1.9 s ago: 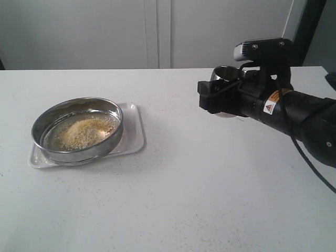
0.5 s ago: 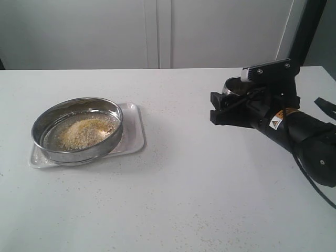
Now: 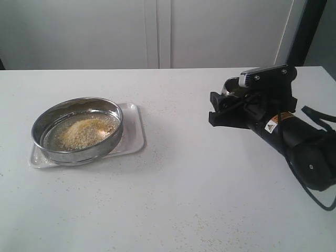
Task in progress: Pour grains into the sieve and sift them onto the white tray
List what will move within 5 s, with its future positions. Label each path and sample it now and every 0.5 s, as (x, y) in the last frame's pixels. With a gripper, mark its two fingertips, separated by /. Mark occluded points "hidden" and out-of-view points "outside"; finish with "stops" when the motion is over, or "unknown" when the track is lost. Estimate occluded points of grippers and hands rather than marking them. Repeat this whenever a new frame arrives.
steel cup: (237, 100) (237, 113) (244, 122) (251, 127) (254, 128) (251, 128) stops
robot's right gripper: (213, 96)/(246, 90) (214, 107)/(245, 102) (221, 116)/(252, 113) (237, 125)/(267, 123) (232, 119)/(262, 117) (231, 123)/(261, 121) (229, 123)/(258, 120) (228, 123)/(258, 119) (224, 127)/(260, 123) (225, 127)/(265, 123) (226, 104)/(269, 100)

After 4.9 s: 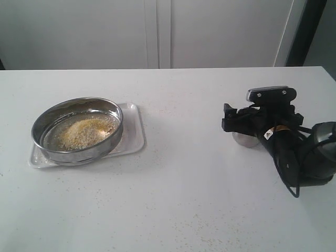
robot's right gripper: (226, 107)/(268, 104) (229, 86)/(273, 83) (246, 82)/(266, 81) (264, 89)/(264, 89) (271, 109)/(271, 109) (297, 127)/(297, 127) (319, 126)/(319, 126) (321, 125)/(321, 125) (321, 125)/(321, 125) (321, 125)/(321, 125) outside

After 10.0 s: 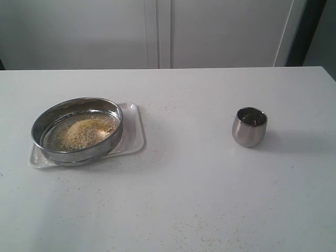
robot's left gripper: outside outside outside outside outside outside/(1, 124) (16, 119)/(18, 119) (26, 119)/(29, 118) (28, 130)/(40, 127) (32, 134)/(43, 131) (34, 138)/(46, 135)

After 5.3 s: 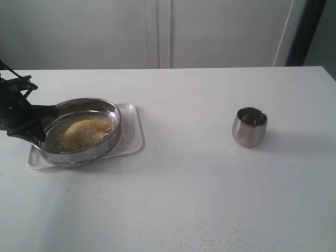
round metal sieve: (76, 132) (76, 132) (78, 131) (81, 119) (85, 108) (69, 111) (80, 115) (81, 120) (82, 115) (81, 112) (72, 108)
robot's left gripper: (35, 138)/(46, 134) (35, 137)/(46, 134) (42, 136)/(46, 134) (44, 122)/(49, 120) (43, 103)/(47, 102) (29, 111)/(34, 110) (47, 119)/(52, 118) (33, 121)/(38, 120) (47, 114)/(52, 113) (52, 113)/(57, 112) (40, 117)/(45, 116)

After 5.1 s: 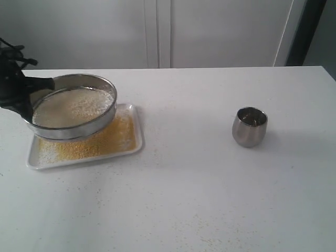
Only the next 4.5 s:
round metal sieve: (70, 108) (90, 117) (79, 110) (83, 114) (82, 116) (78, 115) (86, 118) (78, 112) (88, 118) (65, 106)
robot's left gripper: (30, 111)/(35, 109) (49, 117)/(53, 115) (47, 118)/(52, 117) (37, 116)/(42, 115) (56, 116)/(61, 115) (48, 119)/(53, 118) (34, 113)/(38, 111) (32, 108)/(36, 107) (46, 116)/(51, 115) (21, 109)/(26, 108)

